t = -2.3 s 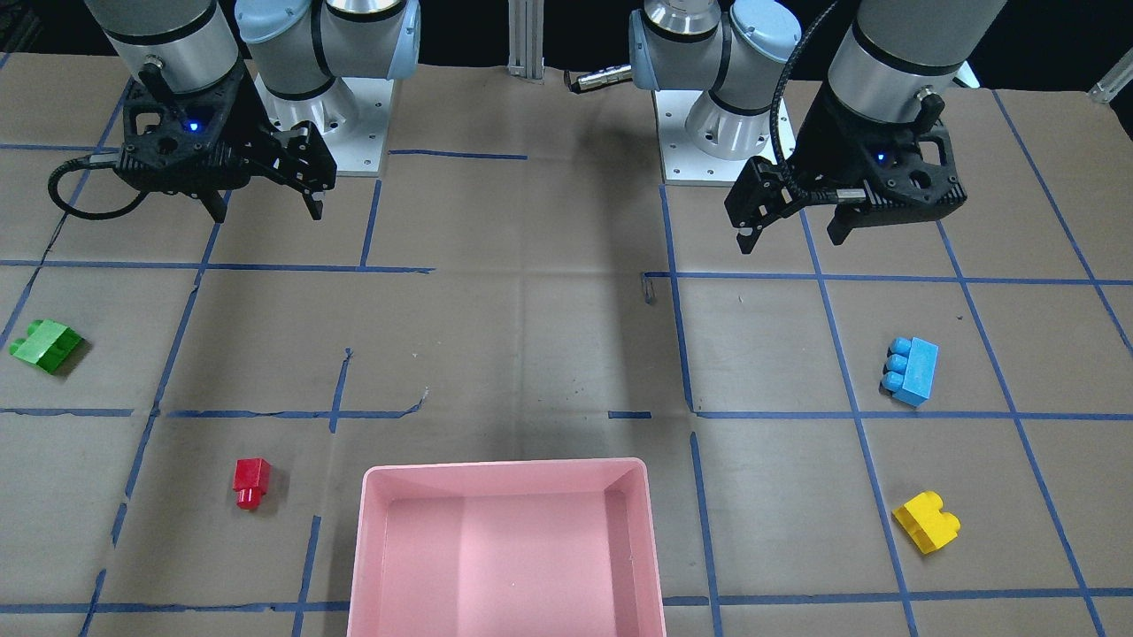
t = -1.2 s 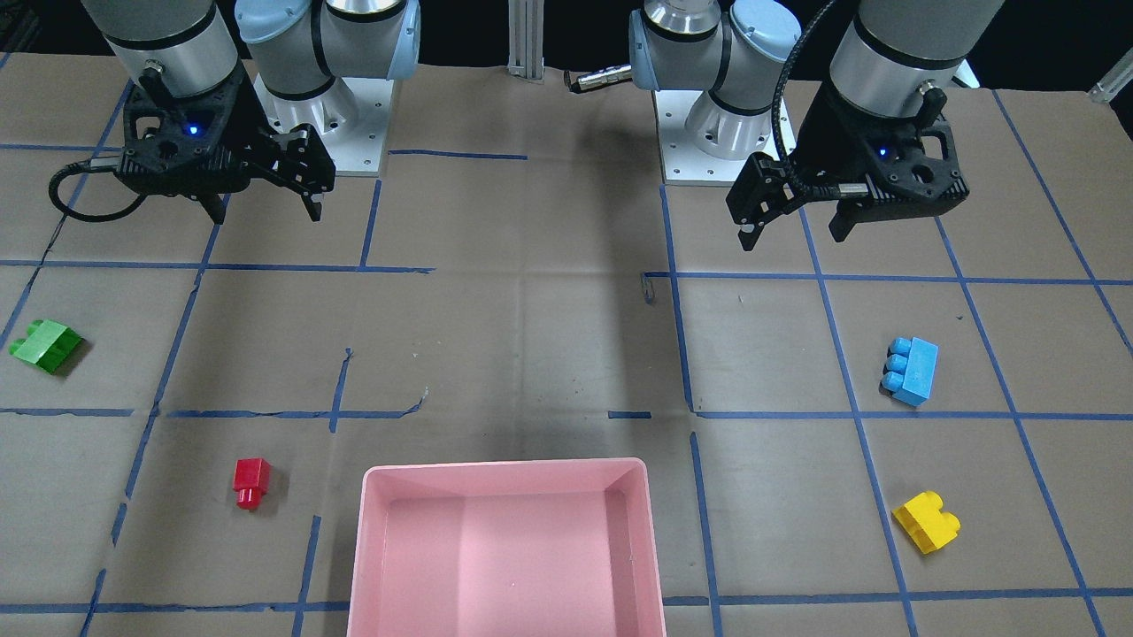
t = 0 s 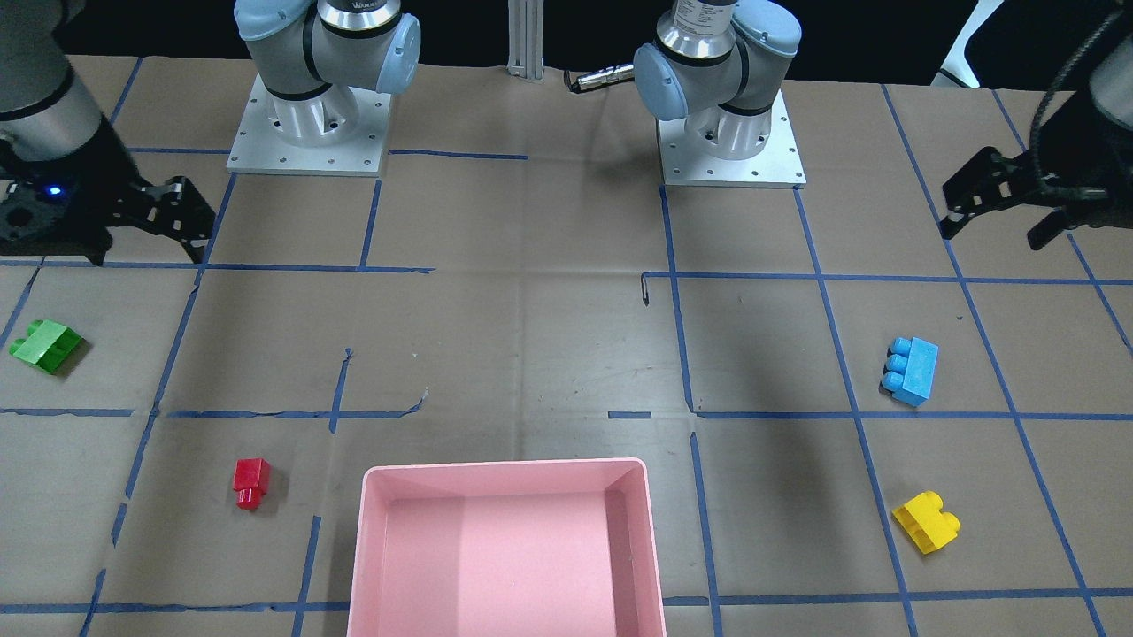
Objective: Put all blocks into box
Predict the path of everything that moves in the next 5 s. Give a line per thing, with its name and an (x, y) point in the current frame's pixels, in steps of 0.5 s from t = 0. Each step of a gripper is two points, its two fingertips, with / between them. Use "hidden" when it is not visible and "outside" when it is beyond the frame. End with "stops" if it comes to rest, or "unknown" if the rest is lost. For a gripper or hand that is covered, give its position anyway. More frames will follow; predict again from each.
blue block: (910, 368) (910, 368) (910, 368) (910, 369) (910, 372) (910, 374) (928, 374) (970, 371) (1013, 368) (960, 416) (907, 465)
robot's left gripper: (1022, 245)/(942, 235) (1076, 250)/(1002, 219) (1046, 296)/(977, 261) (995, 352)/(933, 321) (956, 385)/(899, 355) (939, 392)/(885, 363) (935, 392)/(884, 364) (940, 391)/(903, 372) (1023, 380)/(977, 359) (1071, 379)/(1014, 362) (936, 465)/(879, 460)
robot's right gripper: (199, 259)/(108, 260) (81, 262)/outside (17, 292)/outside (37, 335)/outside (56, 342)/outside (53, 348)/outside (61, 343)/(3, 326) (71, 346)/(14, 329) (72, 352)/(22, 339) (68, 353)/(28, 344) (58, 337)/(20, 331)

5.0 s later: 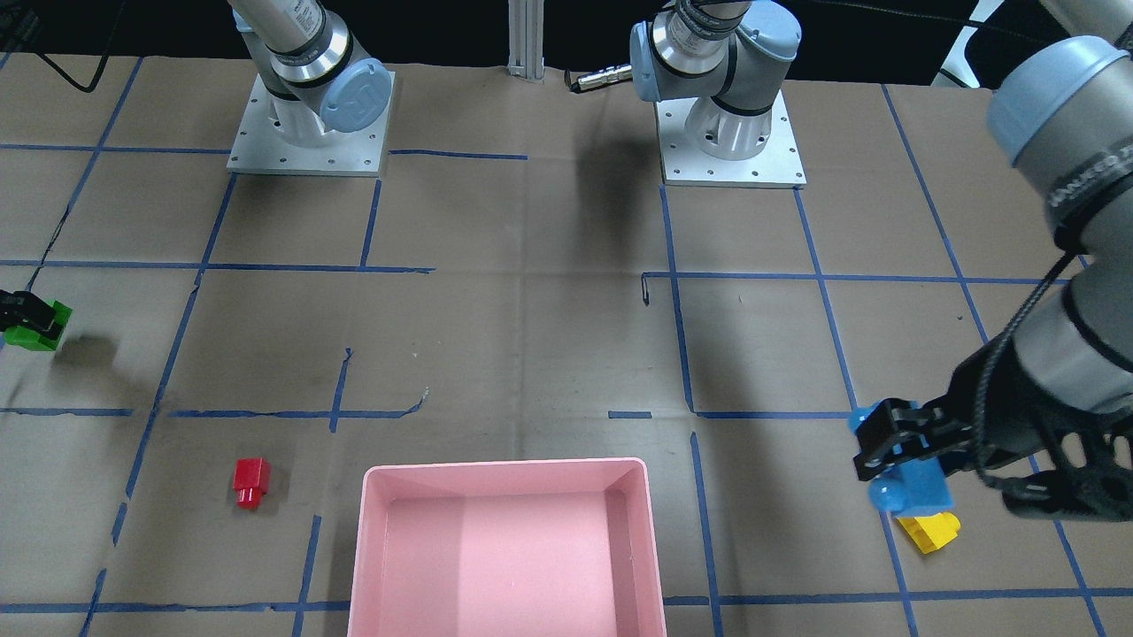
green block: (35, 326) (46, 372) (57, 419) (222, 489) (380, 553) (439, 580) (498, 607) (513, 614) stops
blue block: (903, 469) (746, 528) (589, 588) (591, 597) (605, 602) stops
robot's left gripper: (917, 473)/(859, 470) (685, 551)/(627, 560) (602, 577)/(544, 589) (661, 542)/(574, 559) (892, 466)/(800, 476) (1033, 417)/(954, 438) (1091, 435)/(1032, 472) (1055, 476)/(1012, 524) (989, 501)/(952, 548) (950, 498)/(913, 541) (940, 497)/(906, 534)
robot's right gripper: (55, 334)/(17, 329) (27, 341)/outside (91, 418)/(35, 435) (249, 475)/(196, 508) (426, 540)/(376, 570) (504, 539)/(436, 575) (467, 539)/(385, 578) (263, 504)/(160, 526) (258, 464)/(170, 476) (265, 452)/(190, 453) (269, 463)/(198, 463)

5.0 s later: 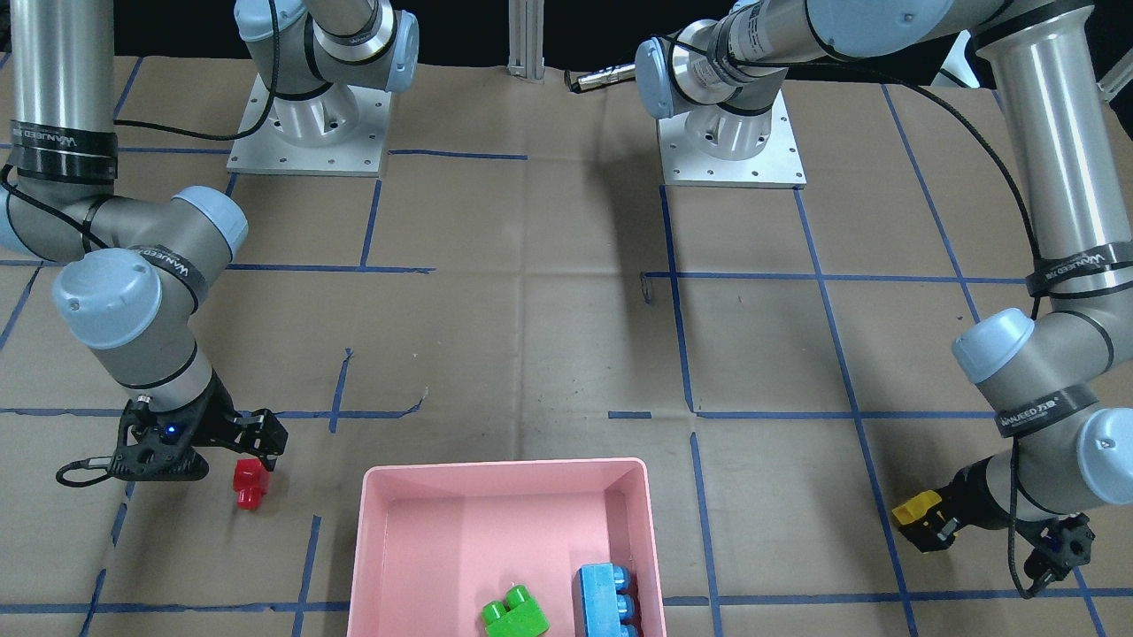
red block: (250, 481) (250, 481) (250, 481) (228, 496) (204, 512) (255, 529) (387, 548) (467, 546) (466, 511) stops
yellow block: (926, 520) (960, 511) (994, 502) (964, 489) (927, 476) (875, 481) (804, 505) (717, 525) (604, 536) (553, 567) (546, 562)
robot's left gripper: (938, 498)/(907, 533) (944, 503)/(918, 528) (997, 496)/(960, 515) (1053, 459)/(1000, 466) (969, 455)/(909, 453) (894, 469)/(837, 465) (836, 483)/(779, 482) (735, 512)/(682, 519) (628, 519)/(577, 531) (583, 541)/(525, 558) (629, 523)/(548, 539)
robot's right gripper: (270, 464)/(199, 464) (281, 467)/(213, 467) (274, 471)/(228, 472) (251, 479)/(224, 479) (190, 491)/(157, 493) (322, 526)/(291, 533) (471, 546)/(443, 551) (498, 540)/(447, 546) (439, 536)/(363, 546) (272, 463)/(179, 480) (254, 323)/(152, 339)

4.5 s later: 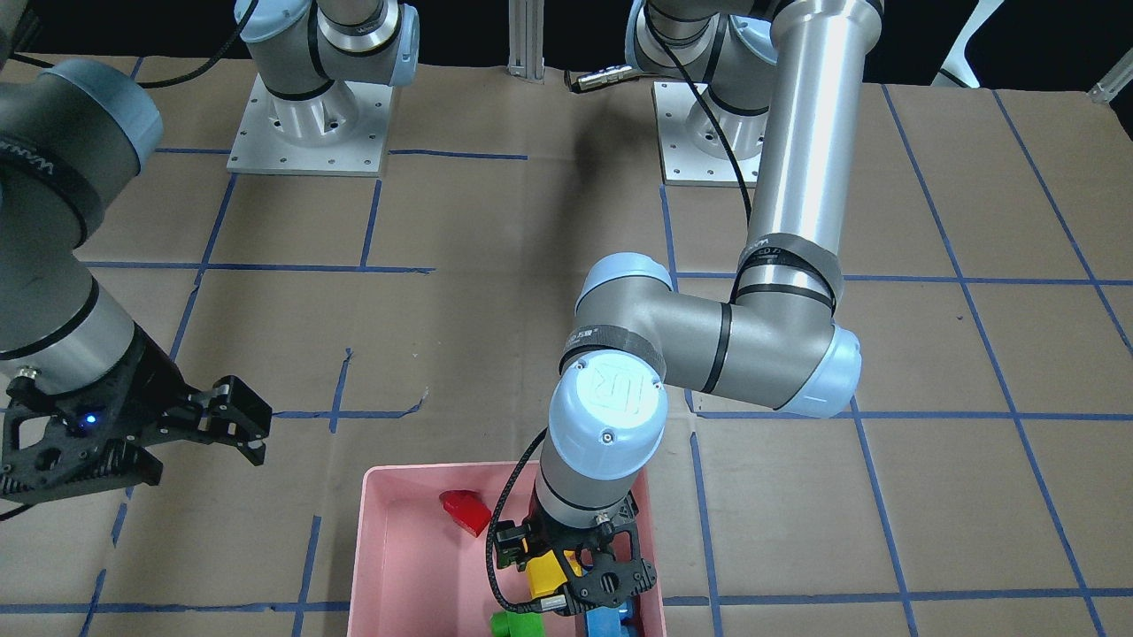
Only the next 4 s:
robot's left gripper: (584, 541)/(524, 559) (635, 520)/(553, 535) (761, 421)/(675, 426) (800, 290)/(717, 290) (807, 247)/(722, 244) (822, 249)/(735, 248) stops
robot's right gripper: (266, 458)/(173, 476) (260, 318)/(157, 334) (380, 261)/(288, 274) (386, 260)/(299, 271) (371, 252)/(282, 260) (366, 231)/(277, 238) stops

